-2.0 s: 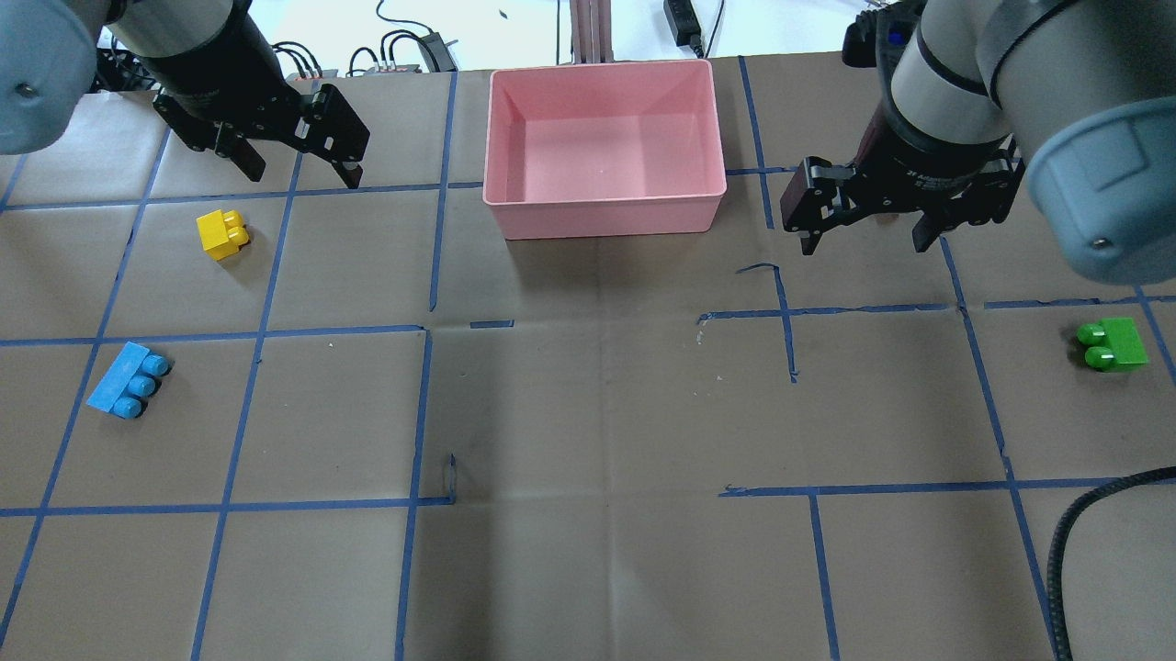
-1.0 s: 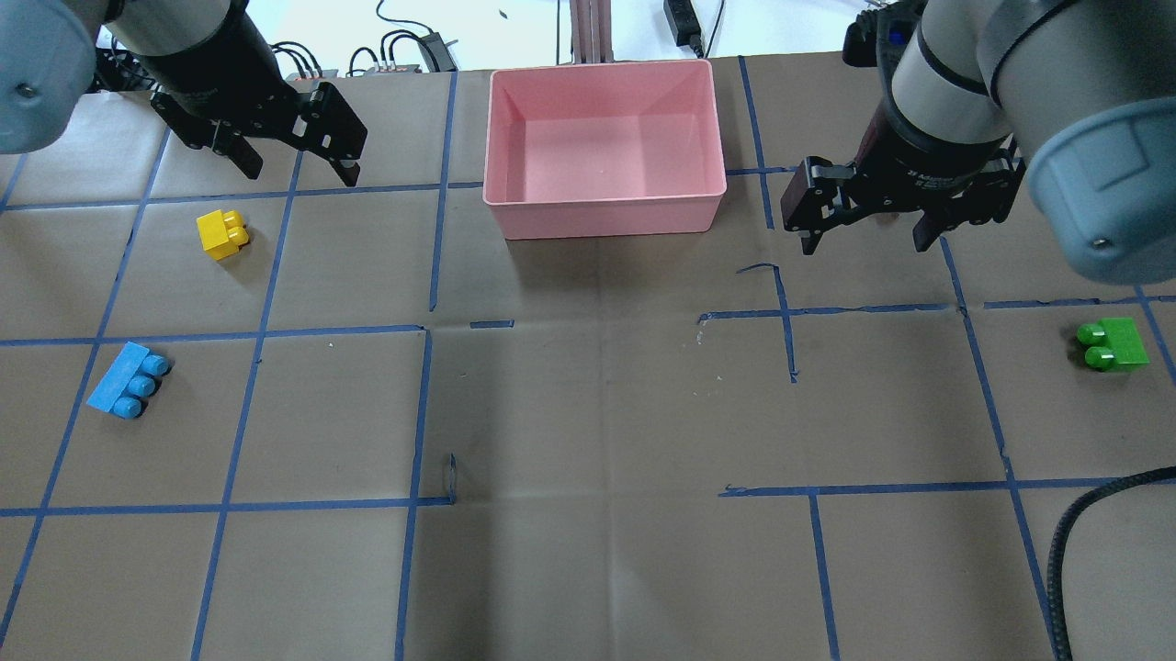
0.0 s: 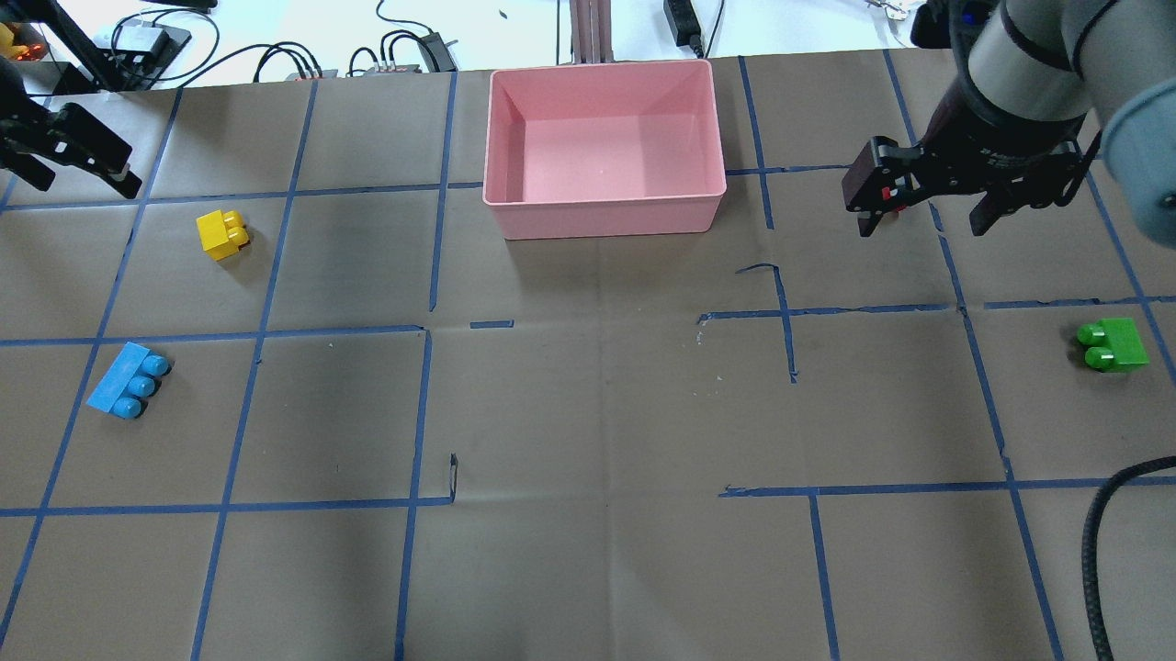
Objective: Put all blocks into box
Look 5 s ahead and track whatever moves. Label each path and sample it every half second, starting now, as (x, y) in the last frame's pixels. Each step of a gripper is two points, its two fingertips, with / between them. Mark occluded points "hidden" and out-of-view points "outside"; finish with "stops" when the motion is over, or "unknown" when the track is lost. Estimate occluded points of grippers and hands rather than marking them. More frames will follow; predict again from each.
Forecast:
robot's left gripper: (56, 186)/(135, 193) outside/(50, 254) outside/(56, 313) (60, 333)/(117, 347) (102, 334)/(155, 348) (126, 337)/(176, 353) (130, 348)/(177, 366) (131, 367)/(178, 385) (130, 368)/(175, 385) (135, 373)/(167, 385) (119, 368)/(152, 380)
robot's right gripper: (869, 228)/(972, 227) (1021, 228)/(1121, 227) (1070, 253)/(1166, 258) (1079, 289)/(1166, 299) (1103, 301)/outside (1094, 322)/(1172, 325) (1092, 330)/(1166, 323) (1082, 339)/(1153, 331) (1081, 343)/(1151, 335) stops

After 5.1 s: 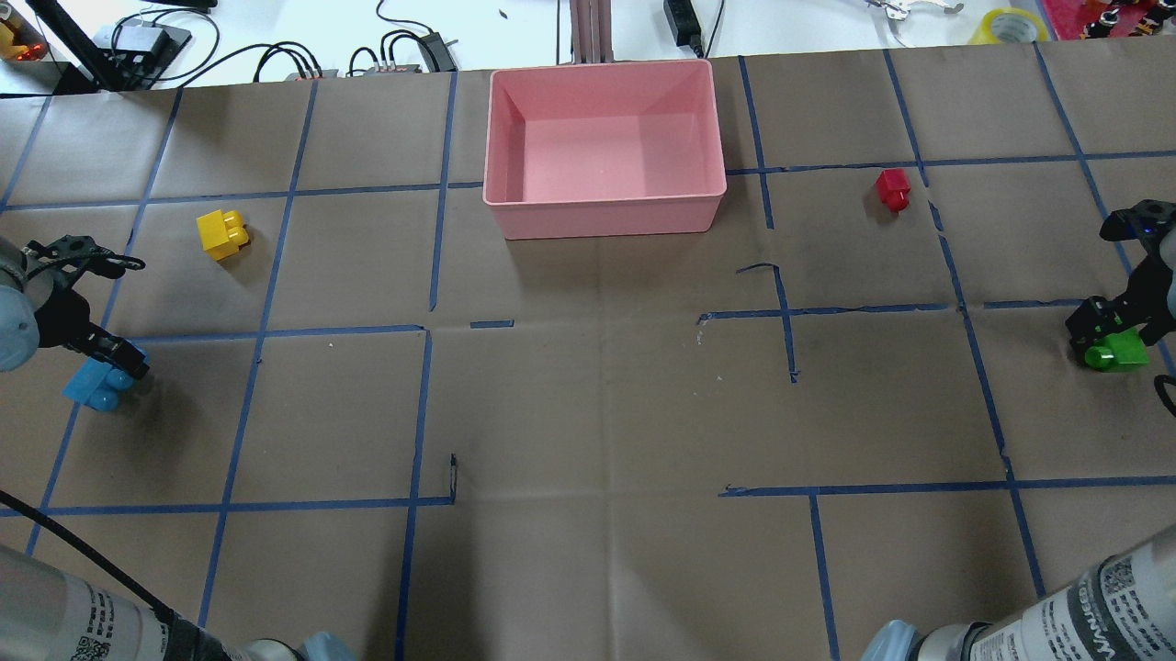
blue block: (105, 375) (66, 306) (119, 234) (240, 166) (399, 113) (492, 98) (522, 124) (546, 155) stops
green block: (1112, 343) (1113, 343) (1119, 342) (1129, 335) (1147, 309) (1121, 261) (1004, 219) (876, 179) (765, 179) (653, 131) (591, 109)
robot's left gripper: (112, 359)/(145, 372) (69, 276)/(106, 290) (136, 195)/(179, 202) (250, 149)/(295, 148) (384, 107)/(427, 98) (500, 97)/(541, 83) (517, 116)/(558, 102) (499, 97)/(559, 75) (387, 54)/(454, 30) (214, 64)/(282, 52) (115, 96)/(184, 87)
robot's right gripper: (1078, 348)/(1145, 341) (1087, 349)/(1133, 344) (1092, 346)/(1139, 341) (1103, 344)/(1152, 338) (1115, 314)/(1165, 309) (1065, 244)/(1112, 237) (957, 205)/(1001, 202) (847, 174)/(893, 178) (704, 171)/(749, 183) (605, 117)/(648, 130) (557, 101)/(600, 112)

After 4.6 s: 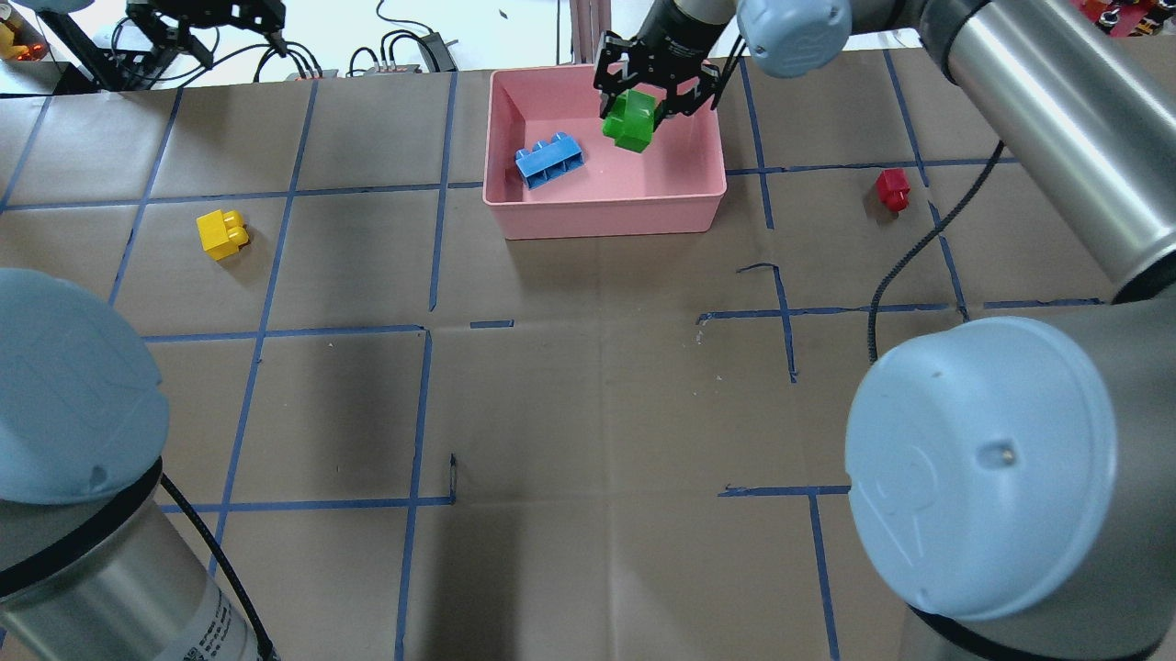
green block: (630, 119) (582, 107) (623, 187) stops
yellow block: (222, 233) (222, 233) (222, 233) (222, 233) (222, 233) (222, 233) (223, 234) (221, 231) (201, 201) (216, 131) (356, 97)
robot's left gripper: (187, 71)/(254, 61) (109, 102)/(178, 92) (129, 154)/(192, 123) (163, 199)/(218, 165) (196, 238)/(246, 204) (204, 241)/(252, 208) (209, 251)/(253, 221) (213, 245)/(245, 223) (201, 222)/(233, 199) (196, 149)/(235, 129) (346, 103)/(388, 92)
robot's right gripper: (590, 109)/(633, 122) (554, 99)/(601, 112) (559, 87)/(623, 99) (675, 82)/(745, 82) (834, 99)/(898, 92) (894, 106)/(955, 101) (885, 167)/(941, 163) (872, 190)/(925, 187) (869, 192)/(921, 189) (869, 194)/(916, 192) (886, 185)/(908, 183)

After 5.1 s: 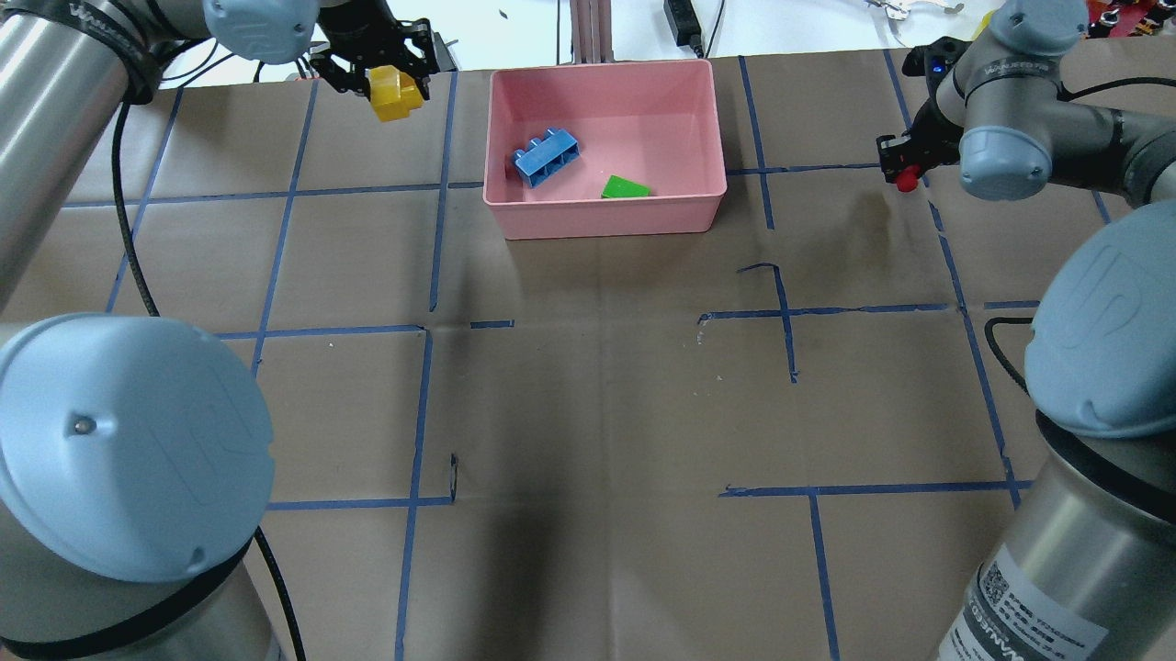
yellow block: (393, 92) (487, 104) (498, 115) (515, 154) (529, 200) stops
red block: (906, 173) (931, 140) (925, 135) (889, 129) (765, 124) (655, 110) (603, 116) (588, 147) (575, 173) stops
robot's left gripper: (378, 103)/(421, 93) (471, 112)/(512, 106) (491, 118)/(534, 111) (481, 97)/(545, 87) (412, 78)/(481, 66) (306, 60)/(383, 54) (303, 126)/(387, 121) (289, 184)/(377, 185) (274, 190)/(364, 193) (275, 185)/(363, 190) (288, 184)/(375, 189)
robot's right gripper: (889, 177)/(912, 175) (911, 150)/(935, 148) (917, 143)/(943, 141) (853, 134)/(878, 134) (753, 142)/(780, 144) (623, 119)/(647, 128) (590, 87)/(623, 101) (610, 94)/(674, 114) (717, 132)/(792, 133) (811, 169)/(899, 153) (813, 269)/(904, 248)

